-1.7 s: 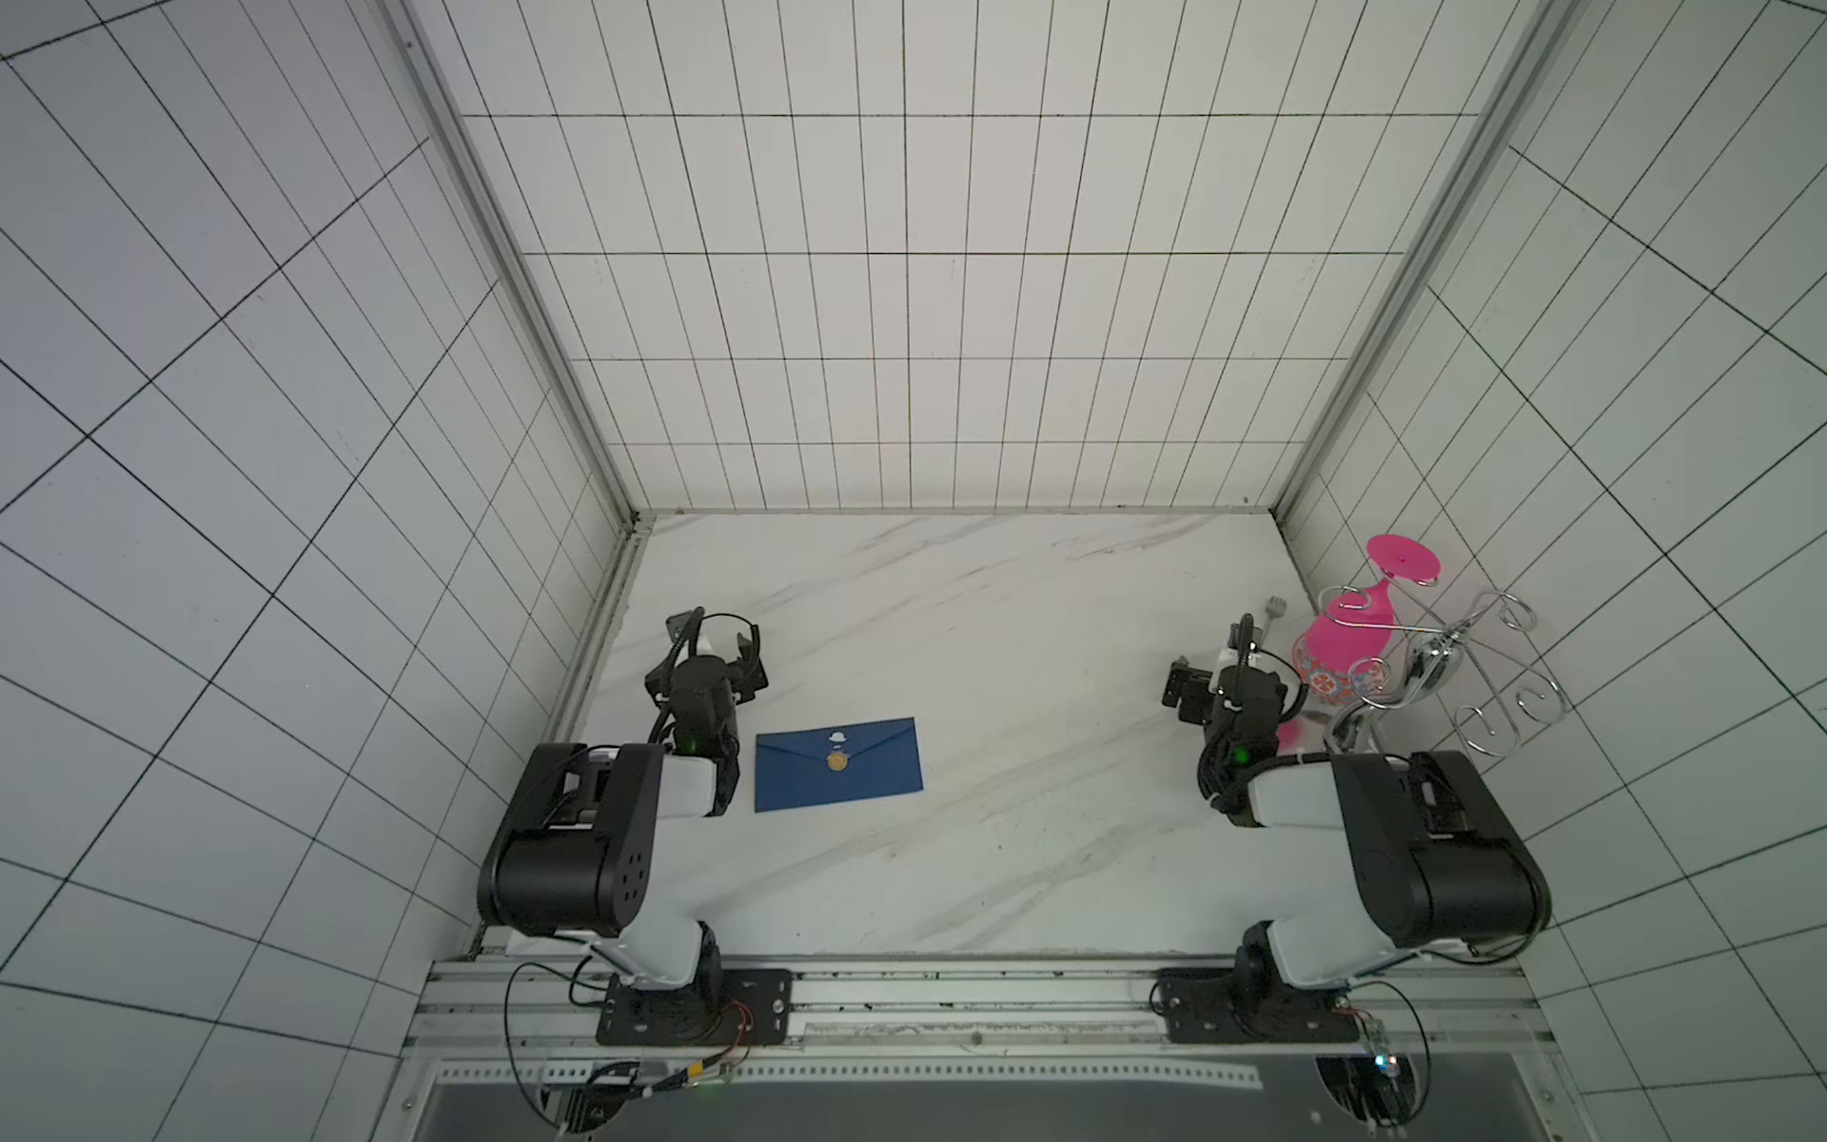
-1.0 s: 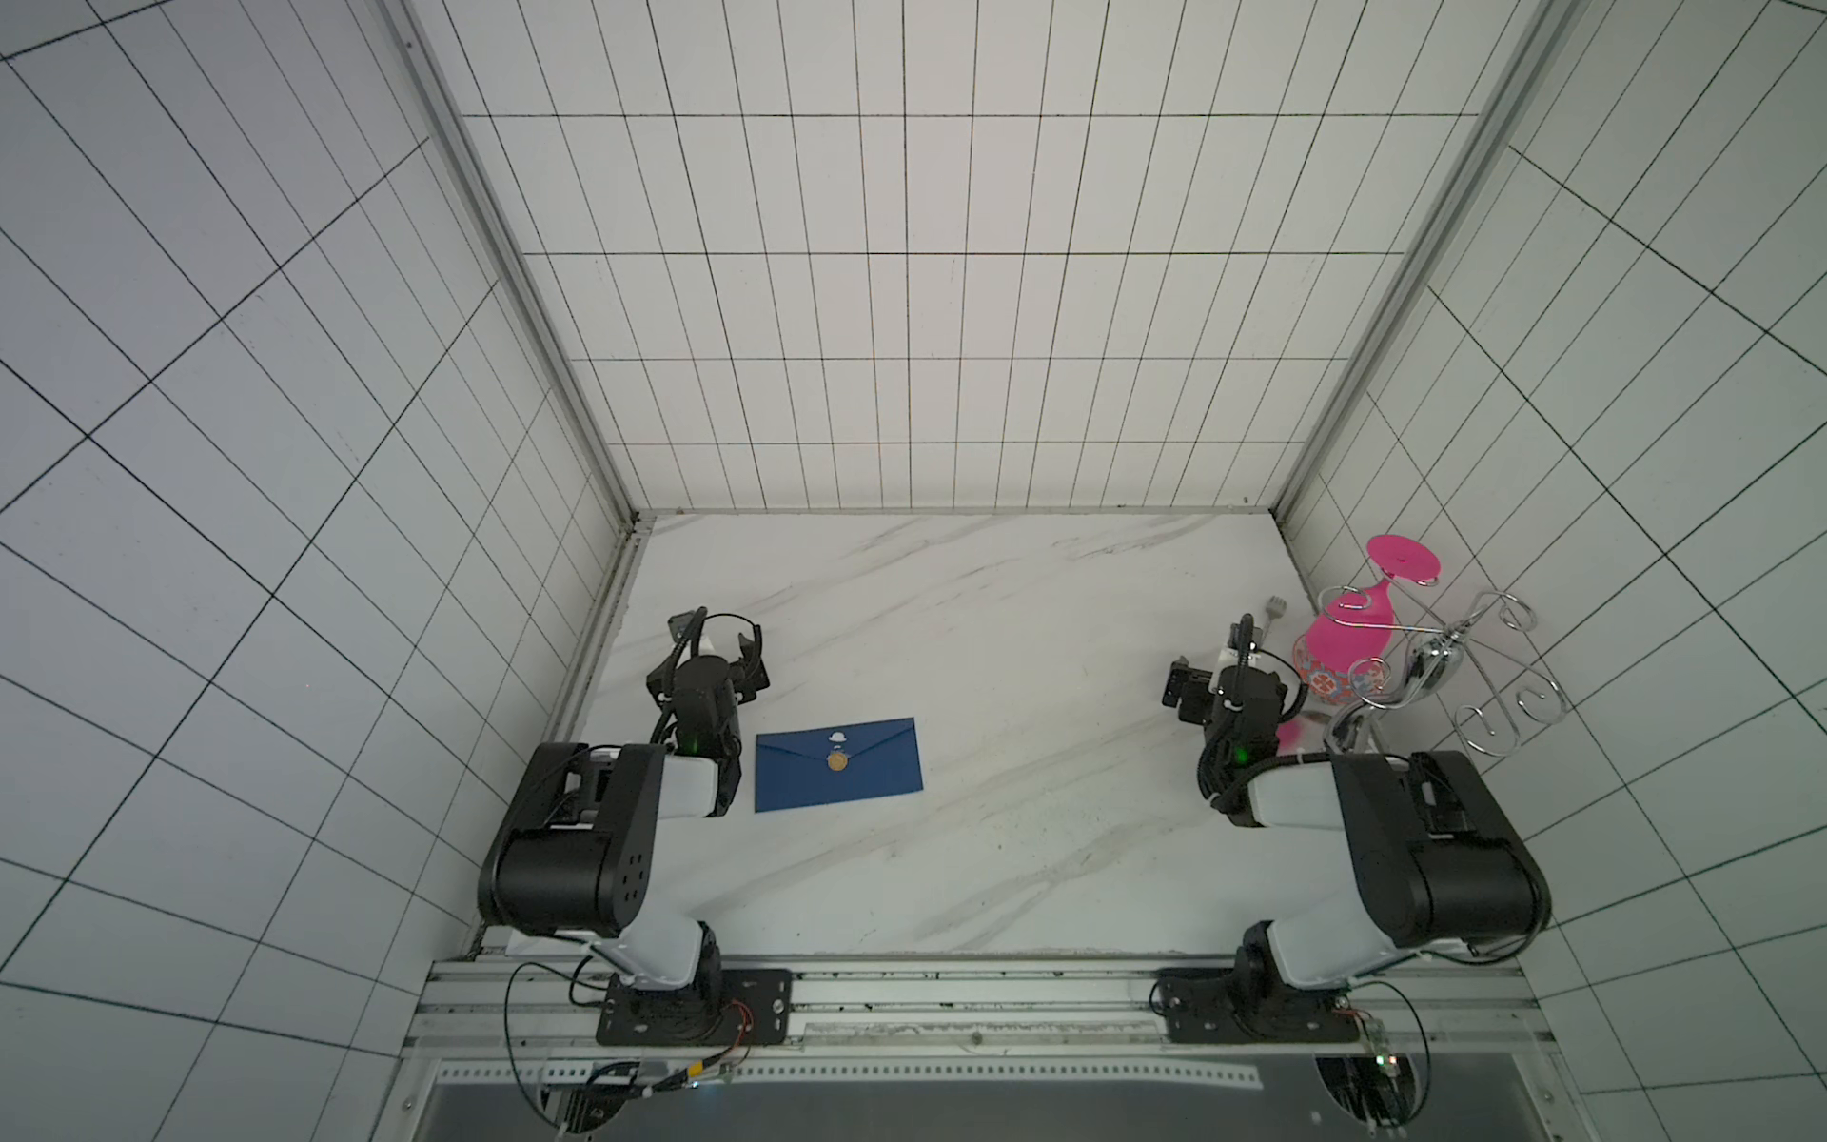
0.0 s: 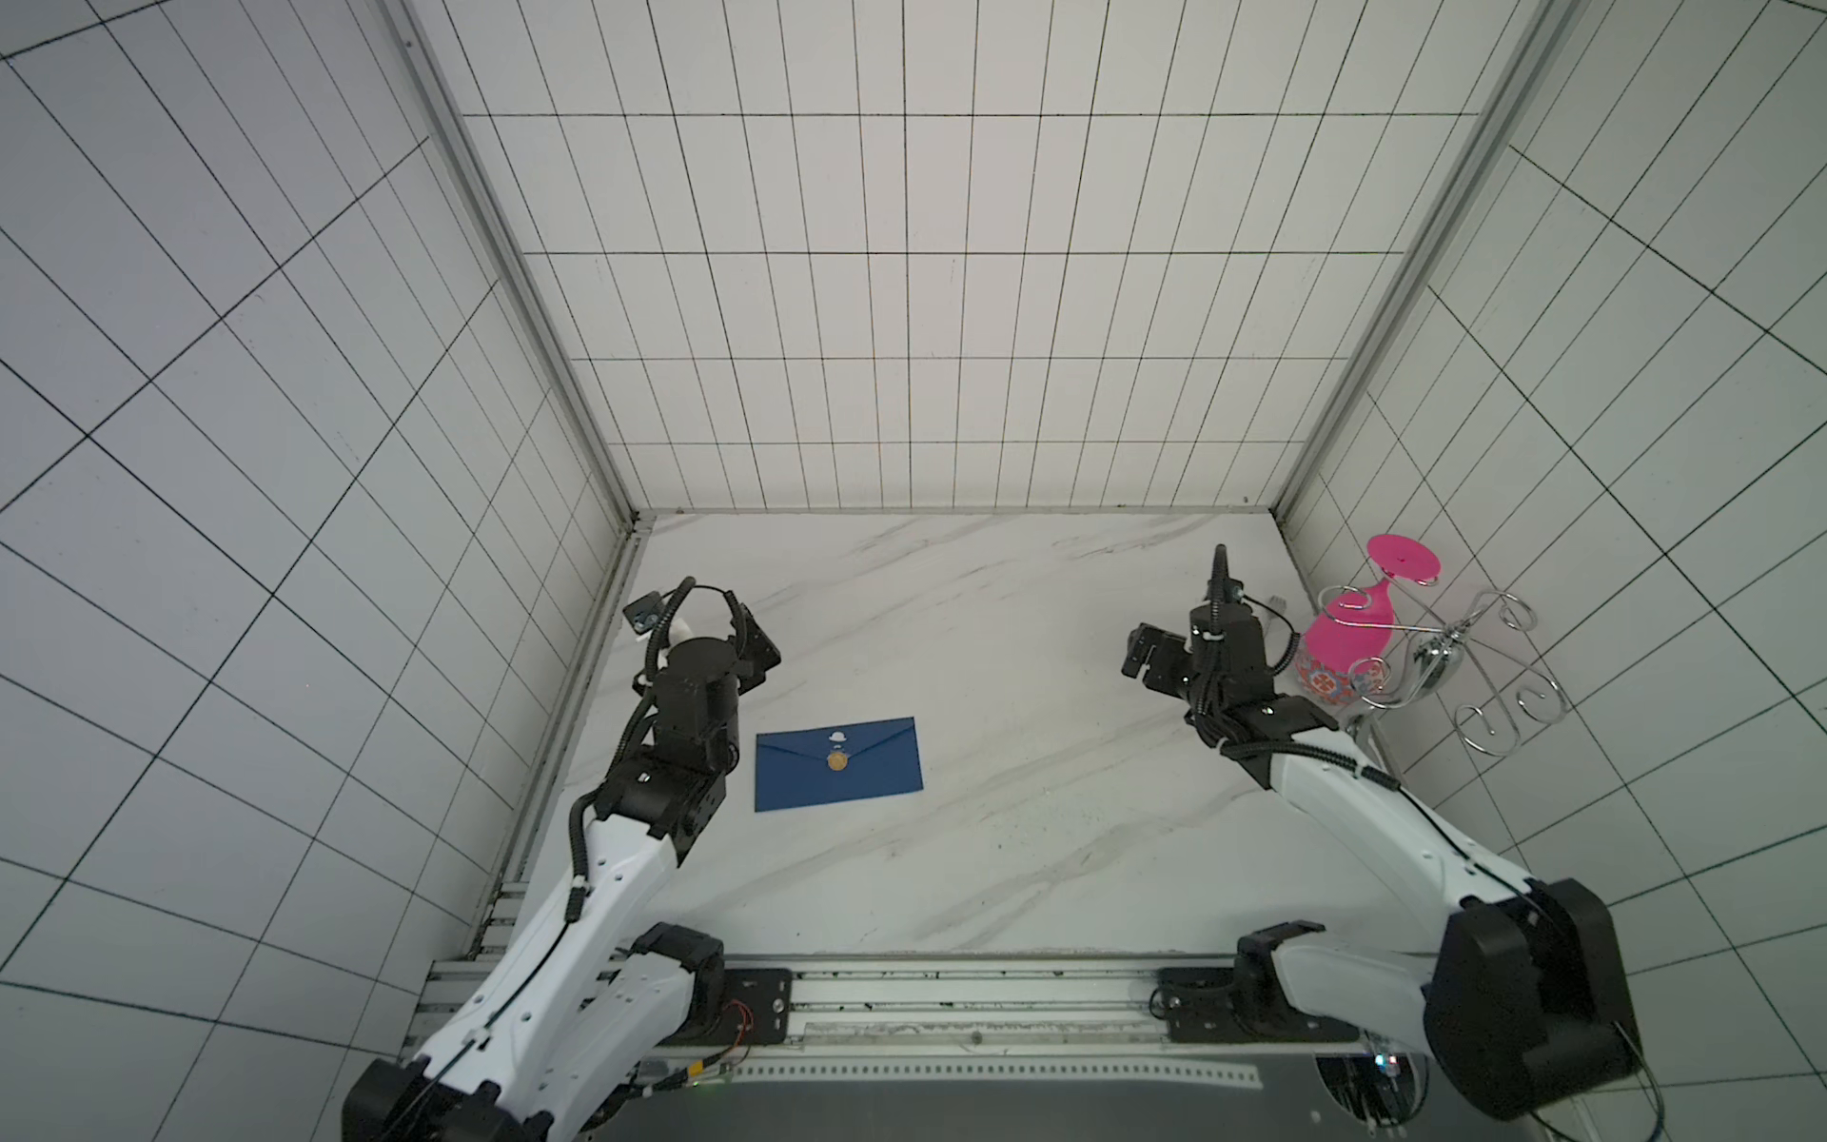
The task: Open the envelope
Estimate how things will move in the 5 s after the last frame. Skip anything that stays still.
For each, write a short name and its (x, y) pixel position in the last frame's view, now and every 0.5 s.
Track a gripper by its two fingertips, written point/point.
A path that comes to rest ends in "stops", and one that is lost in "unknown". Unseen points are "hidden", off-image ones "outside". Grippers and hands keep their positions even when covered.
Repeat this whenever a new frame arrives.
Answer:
blue envelope: (836, 762) (848, 763) (859, 764) (871, 765) (918, 763) (966, 760) (981, 759) (974, 758) (967, 753) (963, 742) (959, 728)
left gripper: (668, 628)/(745, 605) (680, 630)/(753, 618) (693, 632)/(760, 630) (705, 634)/(768, 642) (785, 687)/(823, 678) (864, 741)/(877, 714) (913, 764)/(920, 733) (925, 770)/(933, 743) (921, 769)/(923, 748) (918, 758)/(917, 742) (916, 745)/(919, 731)
right gripper: (1136, 631)/(1205, 620) (1046, 676)/(1093, 658) (955, 720)/(982, 696) (865, 765)/(871, 734) (934, 756)/(944, 722) (1003, 746)/(1018, 710) (1022, 741)/(1044, 705) (1011, 736)/(1039, 703) (1004, 732)/(1035, 701) (1009, 735)/(1035, 703) (1022, 742)/(1039, 708)

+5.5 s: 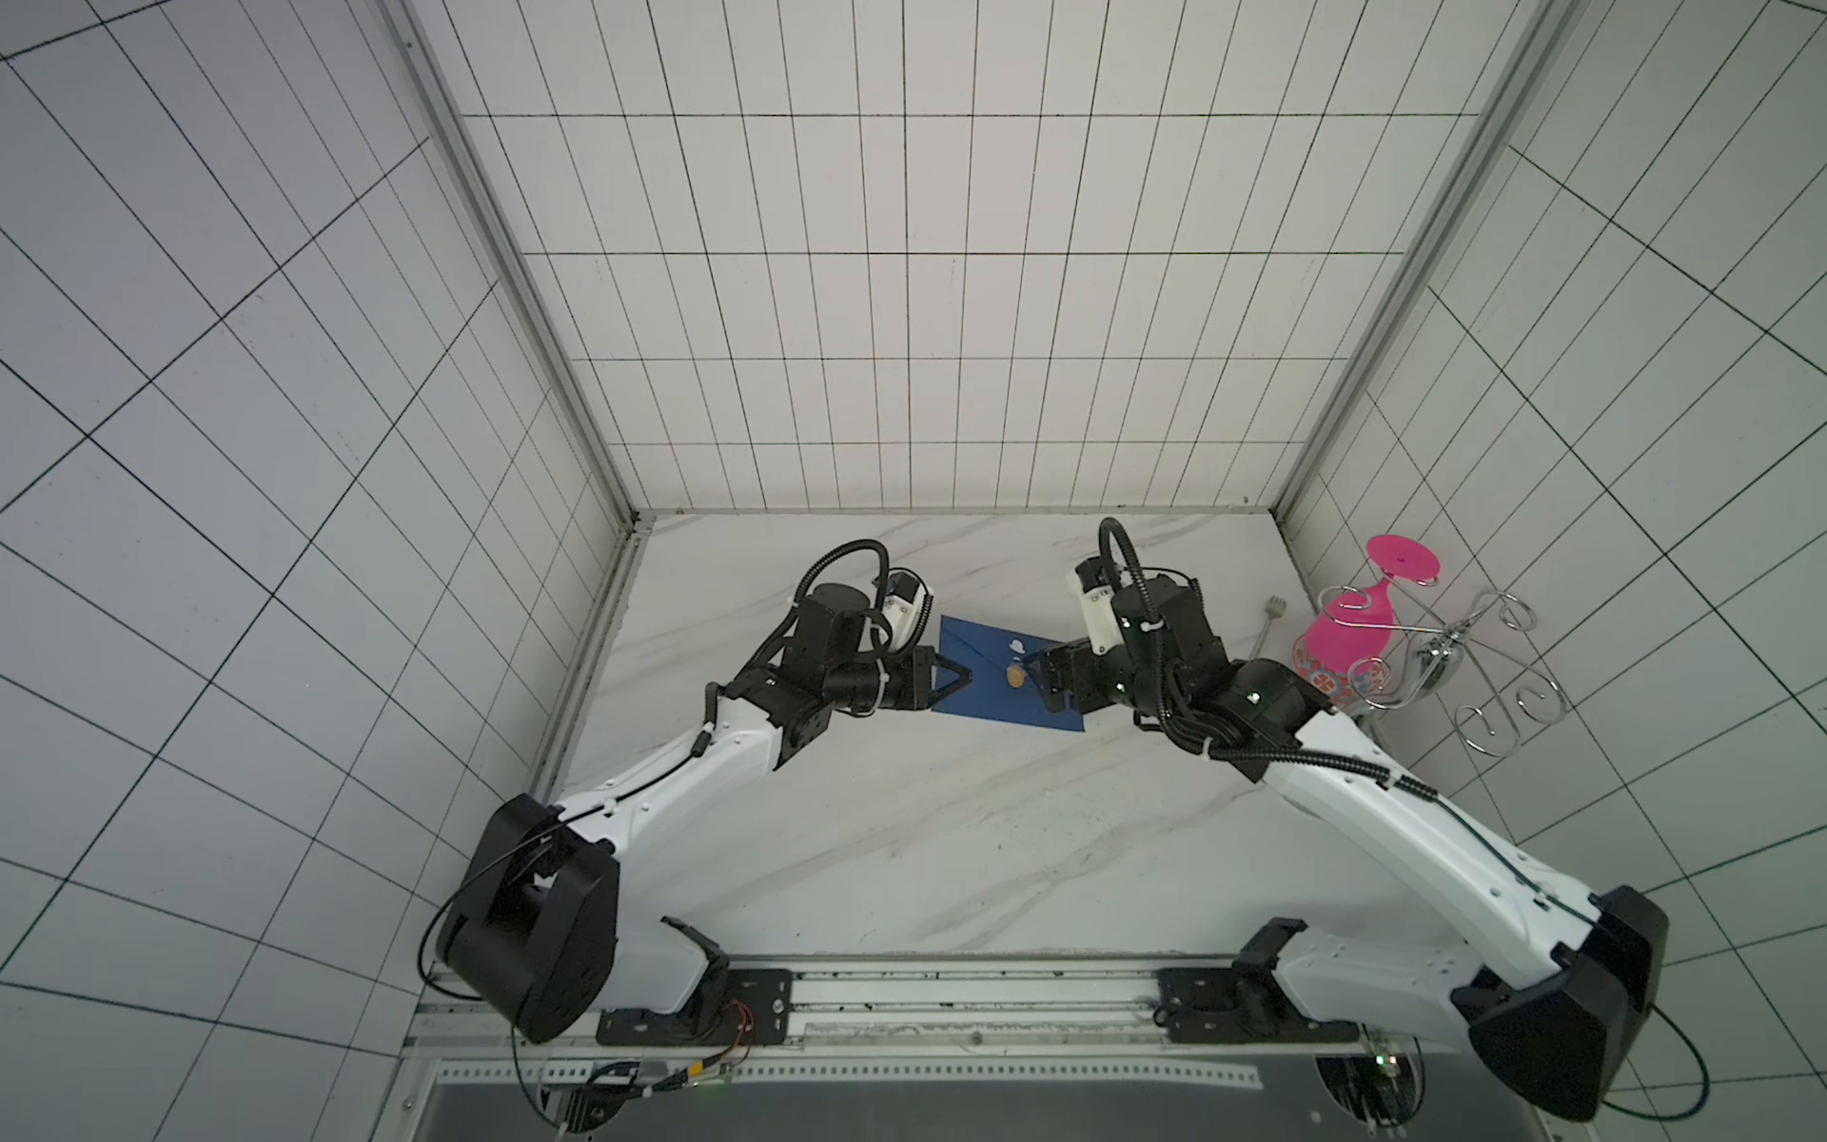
right gripper: (1025, 674)/(1042, 654) (980, 673)/(994, 657) (963, 670)/(976, 657) stops

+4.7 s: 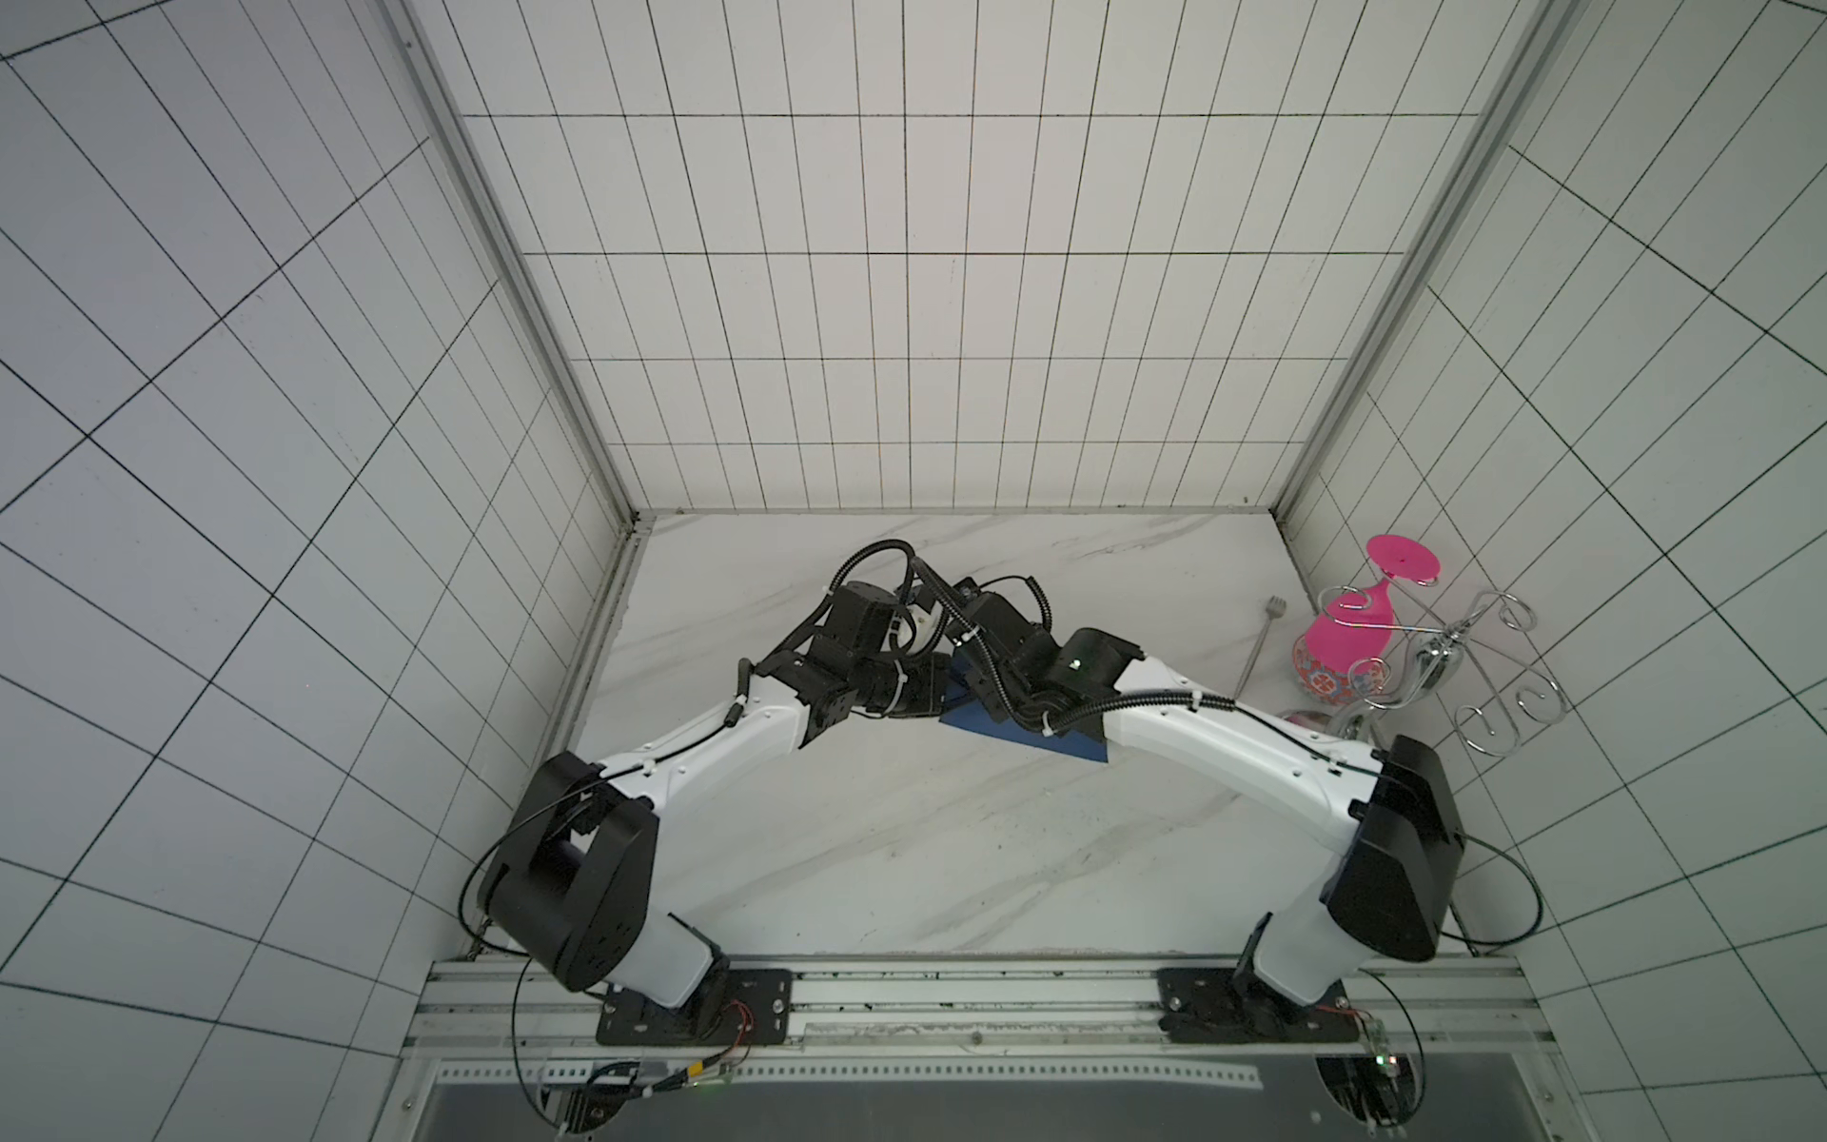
left gripper: (976, 697)/(976, 688) (975, 698)/(975, 690) (973, 701)/(973, 692) (971, 709)/(971, 701) (975, 726)/(975, 717) (965, 733)/(965, 724) (963, 732)/(963, 723) (960, 727)/(960, 719) (958, 734)/(957, 722) (940, 721)/(934, 692) (909, 700)/(902, 665)
right gripper: (954, 662)/(962, 654) (954, 661)/(962, 652) (957, 660)/(965, 651) (977, 659)/(986, 650) (992, 655)/(1000, 646) (1042, 665)/(1054, 645) (1013, 713)/(1029, 685) (983, 694)/(998, 667) (985, 671)/(1005, 643) stops

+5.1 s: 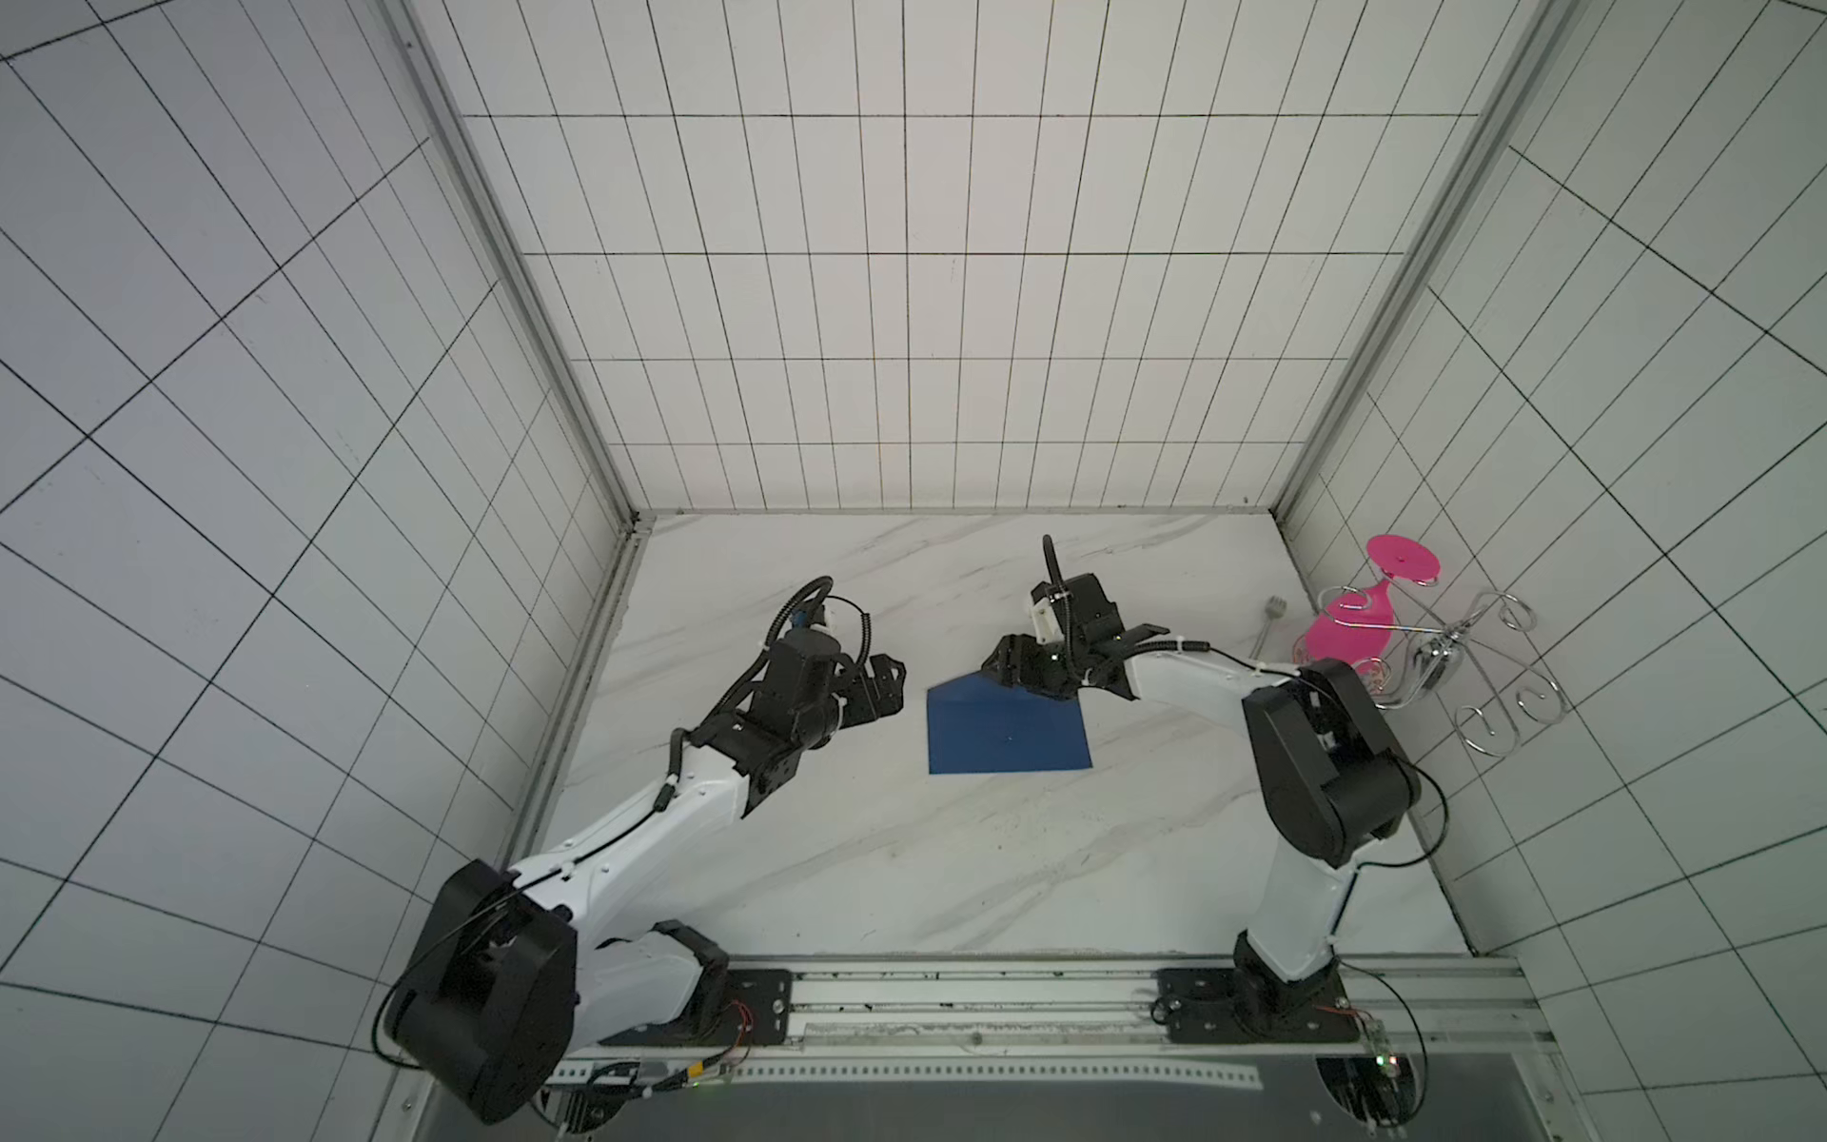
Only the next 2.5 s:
left gripper: (899, 694)/(894, 660) (853, 671)/(876, 654) (804, 662)/(855, 648) (750, 655)/(832, 643) (692, 665)/(772, 656) (674, 657)/(751, 640)
right gripper: (982, 671)/(1005, 642) (1054, 620)/(1068, 591) (1162, 662)/(1222, 649) (1194, 660)/(1265, 657) (1165, 660)/(1236, 657) (1165, 660)/(1236, 657)

